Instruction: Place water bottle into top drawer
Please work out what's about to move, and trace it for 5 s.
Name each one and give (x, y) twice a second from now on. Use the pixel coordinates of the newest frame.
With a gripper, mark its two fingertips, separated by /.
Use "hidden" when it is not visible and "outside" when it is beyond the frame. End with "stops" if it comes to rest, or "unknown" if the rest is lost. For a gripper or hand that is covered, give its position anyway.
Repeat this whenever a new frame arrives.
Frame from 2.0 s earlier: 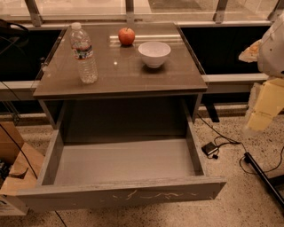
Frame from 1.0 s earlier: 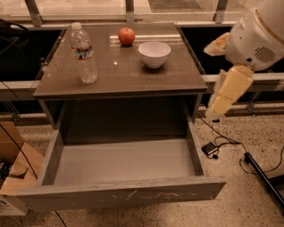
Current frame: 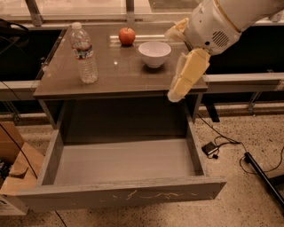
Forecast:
clear plastic water bottle: (84, 55) (84, 55) (84, 55) (84, 55) (84, 55) (84, 55) (84, 55) (83, 55) (80, 54) (66, 60) (64, 74)
robot gripper: (166, 35)/(173, 98) (157, 39)/(161, 100) (142, 37)/(144, 95) (124, 33)/(125, 88) (116, 31)/(114, 83) (110, 31)/(107, 81) (106, 34)/(98, 82) (97, 36)/(87, 80) (83, 39)/(73, 77) (70, 47)/(67, 65) (71, 50)/(73, 53)

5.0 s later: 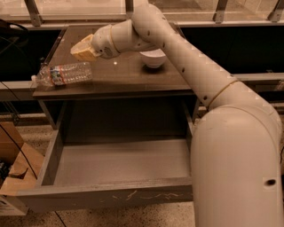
clear plastic water bottle: (64, 74) (64, 74) (64, 72) (64, 70) (64, 70) (65, 70) (65, 70) (67, 70) (71, 66) (85, 50) (102, 42)
robot gripper: (71, 50)/(73, 53) (68, 52)/(70, 56) (71, 46)/(72, 64) (74, 38)/(74, 72) (69, 36)/(73, 77) (66, 39)/(71, 81) (65, 50)/(70, 84) (67, 57)/(70, 78) (72, 56)/(75, 71) (86, 40)/(88, 56) (104, 29)/(106, 50)

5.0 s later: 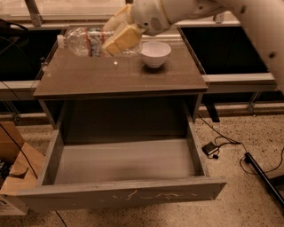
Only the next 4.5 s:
clear plastic water bottle: (102, 42) (111, 57) (105, 55) (114, 79) (118, 113) (122, 123) (126, 133) (126, 140) (125, 146) (125, 151)
robot gripper: (104, 29)/(106, 50) (112, 44)/(114, 65) (106, 40)/(110, 63) (115, 66)/(115, 87) (119, 103)/(119, 120) (124, 113)/(122, 129) (128, 124)/(126, 138) (129, 132)/(125, 145) (128, 139)/(125, 152) (128, 144)/(124, 157)

